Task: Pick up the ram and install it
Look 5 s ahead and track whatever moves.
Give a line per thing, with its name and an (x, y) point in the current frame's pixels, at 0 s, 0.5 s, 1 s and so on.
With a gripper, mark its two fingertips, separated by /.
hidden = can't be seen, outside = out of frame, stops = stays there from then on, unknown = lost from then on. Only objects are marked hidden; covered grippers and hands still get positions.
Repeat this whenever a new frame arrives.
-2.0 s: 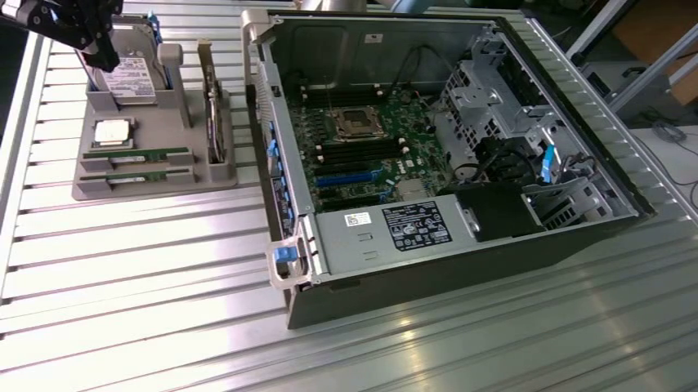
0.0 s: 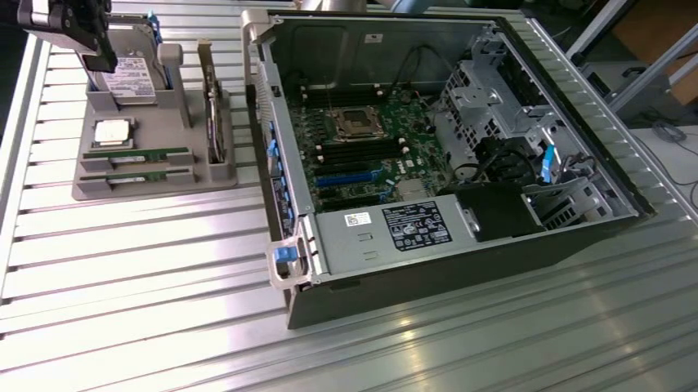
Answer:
gripper: (111, 115)/(109, 117) (111, 115)/(109, 117) (110, 116)/(109, 118) (110, 116)/(109, 118) (111, 114)/(107, 120) (113, 111)/(105, 123) (115, 115)/(107, 127) (118, 122)/(111, 134) (121, 127)/(114, 139) (122, 130)/(115, 142) (124, 133)/(117, 145)

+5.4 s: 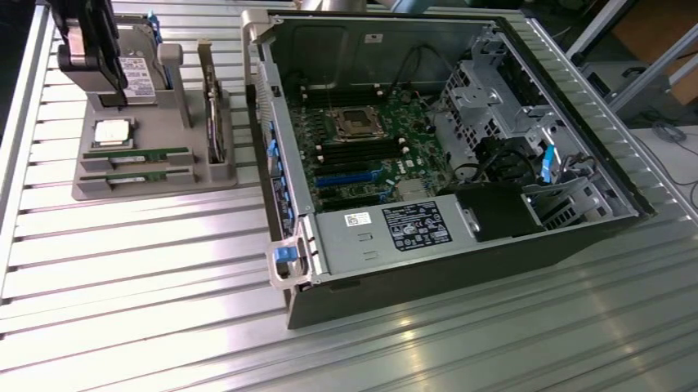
gripper: (125, 136)/(118, 148) (127, 140)/(120, 152) (131, 149)/(125, 161) (135, 156)/(128, 169) (138, 163)/(132, 175) (140, 170)/(134, 182) (141, 178)/(135, 191) (142, 187)/(136, 199) (143, 193)/(138, 205) (147, 200)/(142, 213) (151, 204)/(145, 217)

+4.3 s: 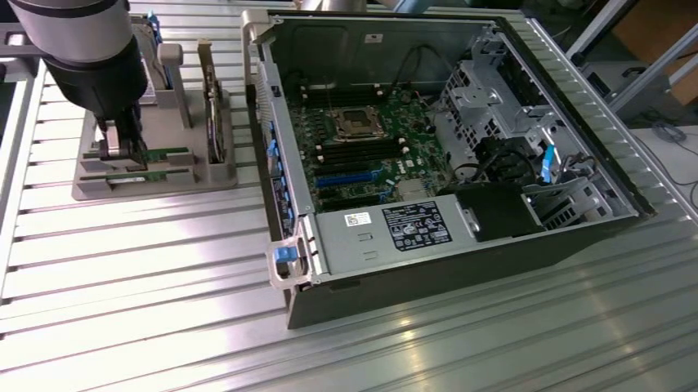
green RAM stick: (136, 177) (136, 177) (136, 177) (136, 177) (136, 177) (136, 176) (135, 175) (133, 171) (129, 163) (123, 153) (115, 139)
gripper: (145, 198)/(139, 210) (150, 202)/(144, 214) (152, 207)/(147, 219) (154, 211)/(149, 223) (153, 213)/(150, 220) (152, 216)/(152, 217) (152, 215)/(151, 216) (148, 207)/(147, 208) (144, 200)/(144, 201) (137, 186)/(137, 188) (130, 173)/(130, 174)

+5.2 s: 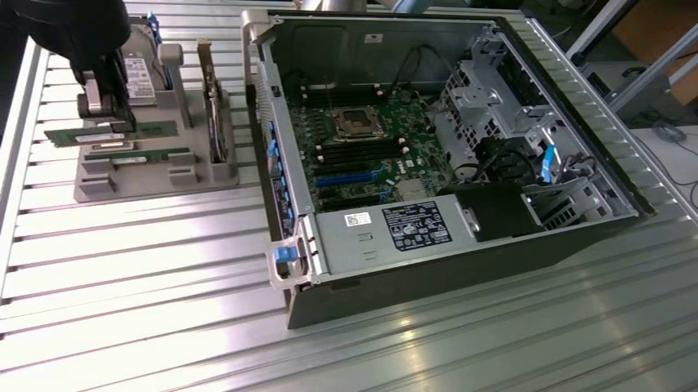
green RAM stick: (112, 134) (101, 113) (92, 93) (104, 83) (154, 82) (180, 78) (206, 76) (234, 74) (264, 72) (305, 71) (346, 75)
gripper: (128, 168)/(127, 169) (119, 150)/(118, 151) (106, 124)/(105, 125) (120, 122)/(119, 124) (160, 125)/(159, 126) (184, 126)/(183, 127) (204, 122)/(204, 123) (224, 123)/(224, 124) (257, 123)/(256, 124) (295, 124)/(295, 125) (332, 129)/(332, 130)

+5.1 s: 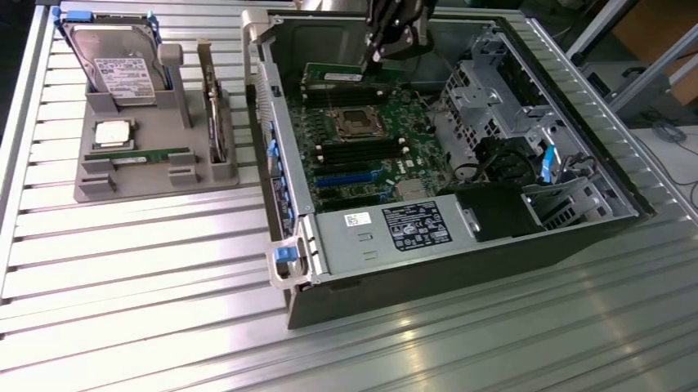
green RAM stick: (354, 76) (365, 83) (383, 88) (406, 90) (409, 93) (413, 96) (417, 99) (410, 105) (403, 111) (396, 117) (389, 123)
gripper: (342, 132)/(342, 133) (358, 143)/(358, 144) (388, 150)/(388, 151) (405, 153)/(405, 154) (415, 154)/(415, 156) (423, 155)/(424, 157) (419, 161)/(420, 162) (413, 169)/(413, 170) (408, 176)/(408, 177) (397, 184)/(398, 185) (390, 189)/(390, 190)

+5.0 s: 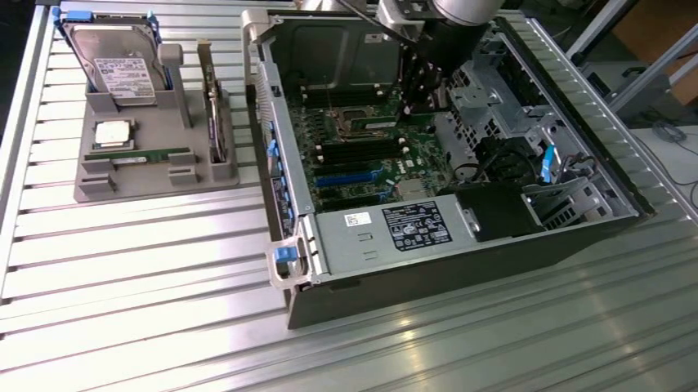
green RAM stick: (389, 123) (377, 136) (369, 145) (365, 149) stops
gripper: (390, 189)/(390, 190) (380, 200)/(380, 201) (372, 210)/(372, 211) stops

